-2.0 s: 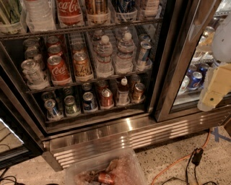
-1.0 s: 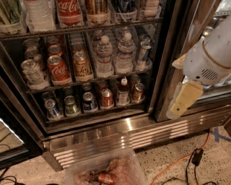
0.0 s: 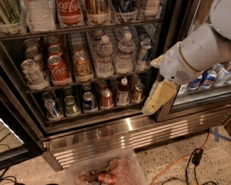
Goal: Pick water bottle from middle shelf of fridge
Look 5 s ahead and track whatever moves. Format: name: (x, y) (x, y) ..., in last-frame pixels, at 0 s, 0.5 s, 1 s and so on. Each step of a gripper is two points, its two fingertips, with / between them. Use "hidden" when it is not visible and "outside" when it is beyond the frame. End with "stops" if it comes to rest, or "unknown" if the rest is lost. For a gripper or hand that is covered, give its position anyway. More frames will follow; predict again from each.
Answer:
robot gripper with yellow fingers: (145, 112)/(151, 63) (125, 113)/(135, 67) (104, 113)/(122, 70) (94, 111)/(115, 68) (91, 109)/(114, 68) (88, 104)/(116, 68) (87, 98)/(121, 66) (87, 92)/(123, 63) (83, 91)/(118, 63) (77, 87)/(114, 62) (75, 83)/(113, 61)

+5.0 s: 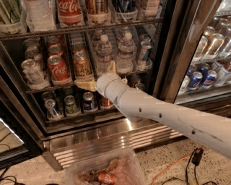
robot gripper with yellow fingers: (75, 83)/(113, 61) (76, 81)/(114, 63) (77, 80)/(117, 64) (79, 80)/(119, 66) (80, 79)/(120, 65) (81, 76)/(118, 63) (87, 72)/(115, 61) (87, 70)/(116, 61) (89, 67)/(115, 59) (90, 65)/(114, 57) (90, 62)/(112, 55)

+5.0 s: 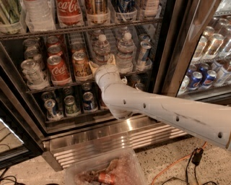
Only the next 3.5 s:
clear water bottle with white cap: (102, 56) (99, 55) (99, 55) (99, 55) (98, 54) (95, 49) (93, 45) (90, 45)
robot gripper with yellow fingers: (90, 62)/(112, 55) (90, 61)/(109, 54) (91, 60)/(108, 54) (91, 60)/(108, 54) (90, 59)/(108, 52) (87, 55)/(105, 47) (84, 51)/(103, 42) (81, 53)/(100, 42)

